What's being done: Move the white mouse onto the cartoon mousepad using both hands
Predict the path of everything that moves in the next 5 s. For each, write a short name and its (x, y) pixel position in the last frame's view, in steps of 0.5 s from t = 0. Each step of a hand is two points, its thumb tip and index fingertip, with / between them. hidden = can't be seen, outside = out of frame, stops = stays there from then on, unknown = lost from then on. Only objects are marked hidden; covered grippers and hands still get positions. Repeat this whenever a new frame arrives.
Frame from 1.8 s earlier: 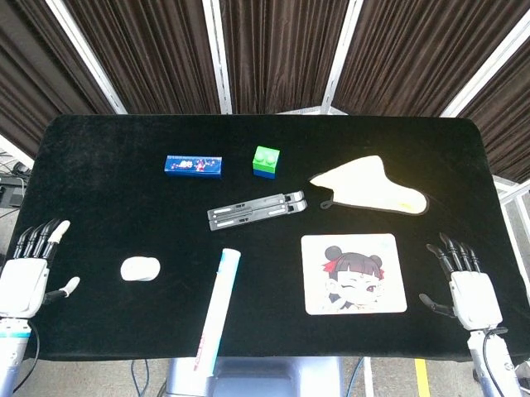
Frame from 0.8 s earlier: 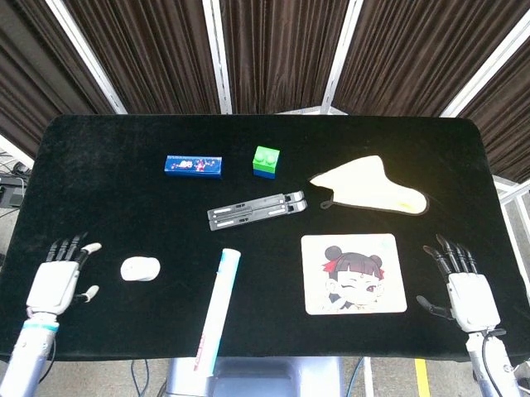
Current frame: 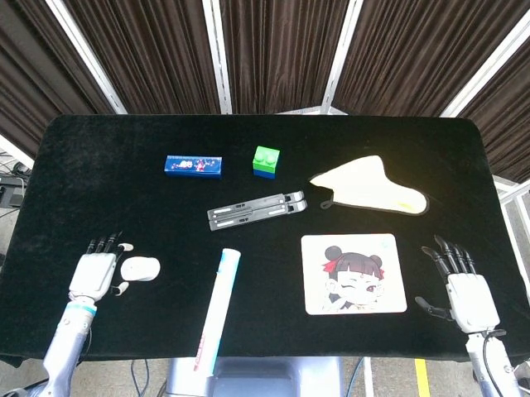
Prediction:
white computer mouse: (141, 269) (141, 269) (142, 267) (152, 256) (175, 235) (215, 218) (253, 217) (271, 226) (271, 234) stops
left robot hand: (127, 284)/(132, 247) (136, 284)/(142, 252) (140, 279)/(146, 253) (149, 268)/(156, 242) (170, 249)/(178, 221) (210, 231)/(217, 203) (248, 229)/(256, 202) (265, 238)/(272, 211) (265, 246)/(272, 219) (264, 250)/(277, 209) (235, 247)/(247, 194)
right robot hand: (416, 299)/(422, 248) (417, 298)/(424, 247) (418, 297)/(425, 246) (419, 295)/(427, 245) (425, 292)/(435, 241) (431, 287)/(444, 237) (435, 284)/(449, 235) (436, 284)/(450, 234) (436, 284)/(450, 234) (433, 285)/(447, 235) (431, 286)/(443, 236)

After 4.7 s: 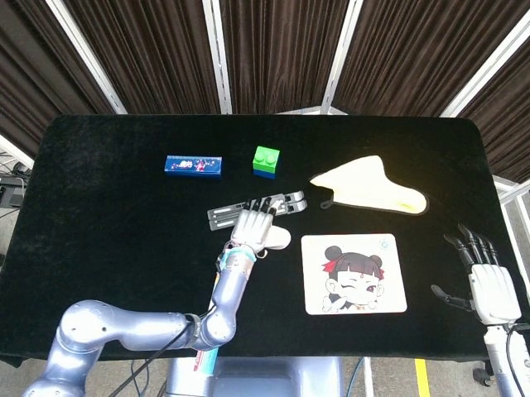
white computer mouse: (272, 237) (272, 237) (272, 237) (272, 237) (272, 237) (272, 237) (272, 237) (272, 237) (271, 236) (269, 235) (280, 228)
left robot hand: (264, 251)/(281, 201) (215, 245)/(225, 190) (153, 259)/(154, 201) (97, 290)/(90, 233) (92, 286)/(81, 228) (94, 286)/(82, 226) (89, 284)/(75, 222) stops
right robot hand: (431, 286)/(445, 236) (430, 286)/(443, 236) (427, 287)/(437, 237) (418, 290)/(428, 240) (377, 280)/(377, 227) (296, 264)/(292, 218) (278, 257)/(273, 215) (273, 256)/(268, 220) (274, 251)/(271, 221) (275, 249)/(272, 221) (284, 243)/(284, 214)

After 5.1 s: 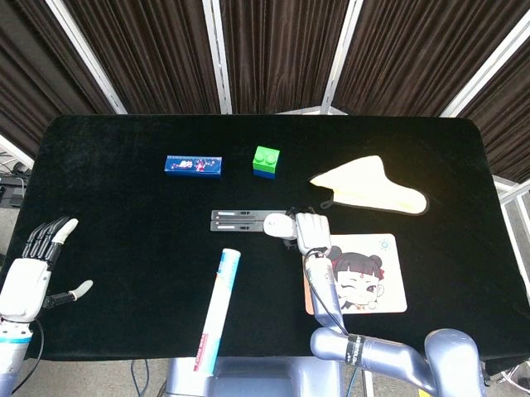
white computer mouse: (282, 227) (298, 223) (324, 232) (340, 247) (353, 257) (359, 264) (348, 278) (345, 280) (345, 279) (350, 277) (362, 275)
right robot hand: (287, 241)/(287, 213) (301, 238)/(306, 209) (325, 248)/(334, 220) (340, 261)/(350, 235) (352, 270)/(363, 244) (358, 279)/(370, 253) (349, 295)/(359, 265) (341, 295)/(355, 253) (331, 285)/(344, 241) (333, 279)/(347, 237) (344, 268)/(361, 229)

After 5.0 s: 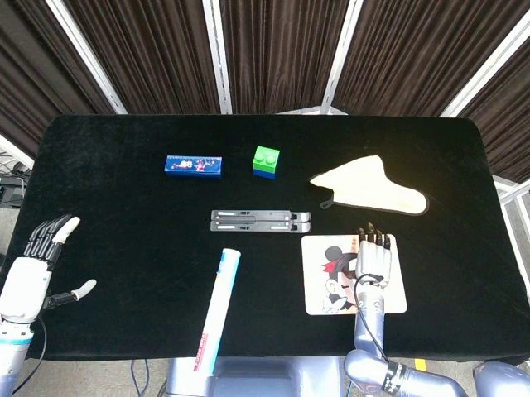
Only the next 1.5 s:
left robot hand: (95, 281)/(79, 218) (95, 280)/(79, 218) (86, 279)/(70, 218) (74, 292)/(58, 235)
right robot hand: (344, 268)/(361, 229) (336, 265)/(349, 225) (357, 261)/(362, 213) (407, 287)/(416, 240)

